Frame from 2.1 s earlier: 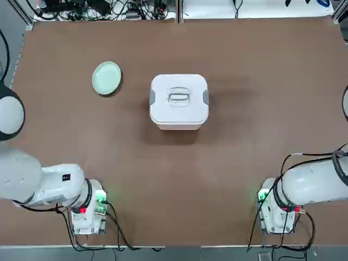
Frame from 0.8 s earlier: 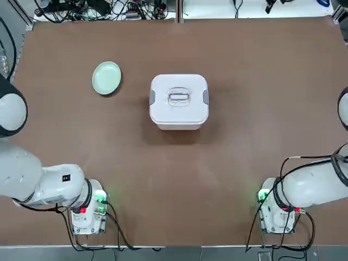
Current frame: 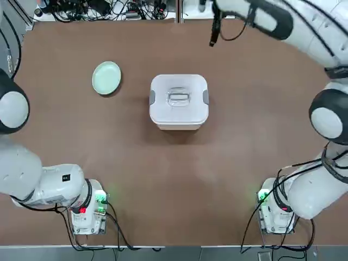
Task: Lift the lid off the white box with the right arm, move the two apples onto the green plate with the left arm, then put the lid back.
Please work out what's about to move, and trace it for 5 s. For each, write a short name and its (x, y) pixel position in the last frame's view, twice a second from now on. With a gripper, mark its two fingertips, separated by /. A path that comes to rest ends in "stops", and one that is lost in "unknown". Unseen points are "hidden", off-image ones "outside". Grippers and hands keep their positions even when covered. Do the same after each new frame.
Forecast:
white lid with handle: (179, 98) (179, 98) (179, 98) (179, 98) (179, 98) (179, 98) (179, 98) (179, 98) (180, 97) (182, 92) (184, 87)
right gripper: (211, 46)/(214, 42) (190, 73)/(192, 68) (178, 92)/(181, 88) (180, 96)/(182, 91) (182, 97)/(183, 92) (182, 97)/(183, 92) (182, 94)/(183, 91) (182, 92)/(183, 89) (183, 90)/(183, 87) (185, 86)/(186, 83) (187, 82)/(189, 79)

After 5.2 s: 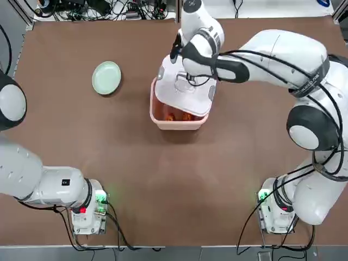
white lid with handle: (185, 85) (188, 82) (194, 74) (206, 63) (222, 52) (233, 48) (242, 46) (244, 46) stops
left gripper: outside outside outside outside (119, 21)/(140, 20) (154, 45)/(173, 42) (172, 66)/(190, 63) (178, 77)/(195, 74) (179, 92)/(195, 89) (182, 111)/(198, 109) (181, 115)/(197, 114)
right gripper: (188, 80)/(190, 78) (191, 76)/(193, 74) (198, 66)/(200, 65) (212, 55)/(214, 53) (229, 44)/(232, 42) (241, 42)/(243, 40) (250, 40)/(253, 39) (253, 40)/(256, 39) stops

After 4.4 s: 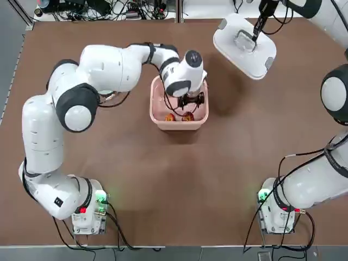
dark red apple: (188, 117) (188, 117) (188, 117) (188, 117) (187, 117) (187, 116) (186, 108) (167, 81) (126, 56) (107, 63) (97, 72)
left gripper: (182, 110)/(198, 108) (182, 114)/(197, 113) (181, 119)/(196, 119) (181, 119)/(195, 119) (181, 120)/(194, 119) (181, 118)/(193, 117) (179, 108)/(192, 107) (160, 80)/(174, 79) (119, 54)/(134, 53) (100, 62)/(114, 61) (91, 70)/(103, 70)

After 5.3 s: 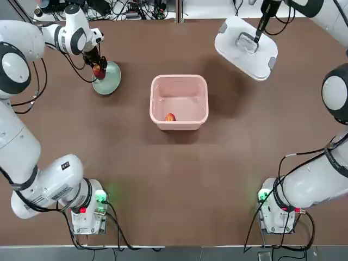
red-yellow apple: (170, 119) (170, 119) (170, 119) (170, 119) (170, 119) (170, 119) (170, 119) (170, 119) (170, 119) (170, 117) (166, 101)
left gripper: (93, 70)/(105, 70) (90, 65)/(104, 67) (104, 54)/(120, 56) (129, 62)/(146, 62) (143, 80)/(159, 80) (156, 99)/(172, 98) (162, 110)/(178, 109) (163, 116)/(179, 115) (164, 120)/(177, 119) (164, 118)/(176, 118) (160, 100)/(173, 99)

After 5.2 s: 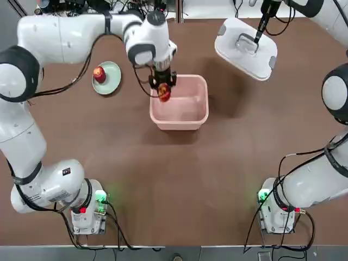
white lid with handle: (246, 49) (230, 58) (214, 66) (198, 75) (187, 91) (183, 99) (181, 98) stops
red-yellow apple: (164, 92) (145, 86) (125, 79) (106, 73) (110, 77) stops
left gripper: (157, 91)/(171, 90) (138, 85)/(152, 84) (119, 78)/(132, 78) (99, 71)/(113, 71) (104, 75)/(116, 75) (102, 75)/(117, 76) (95, 64)/(110, 65) (91, 53)/(107, 55) (86, 34)/(103, 36) (71, 20)/(89, 22) (50, 13)/(67, 16)
right gripper: (256, 43)/(258, 41) (239, 51)/(241, 49) (223, 59)/(225, 57) (207, 67)/(209, 65) (194, 83)/(196, 81) (189, 92)/(191, 90) (186, 91)/(188, 89) (184, 92)/(186, 90) (183, 95)/(185, 92) (183, 94)/(185, 92) (183, 91)/(185, 89)

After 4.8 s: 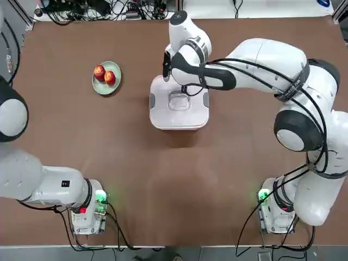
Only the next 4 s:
left gripper: (57, 15)/(75, 17) (43, 12)/(59, 13) (40, 10)/(57, 12) (41, 10)/(57, 11) (45, 13)/(62, 15) (48, 15)/(65, 16) stops
right gripper: (183, 94)/(184, 91) (184, 89)/(185, 86) (184, 89)/(185, 86) (186, 88)/(187, 83) (194, 74)/(196, 69) (211, 59)/(214, 53) (242, 39)/(245, 35) (273, 20)/(276, 17) (292, 9)/(294, 5)

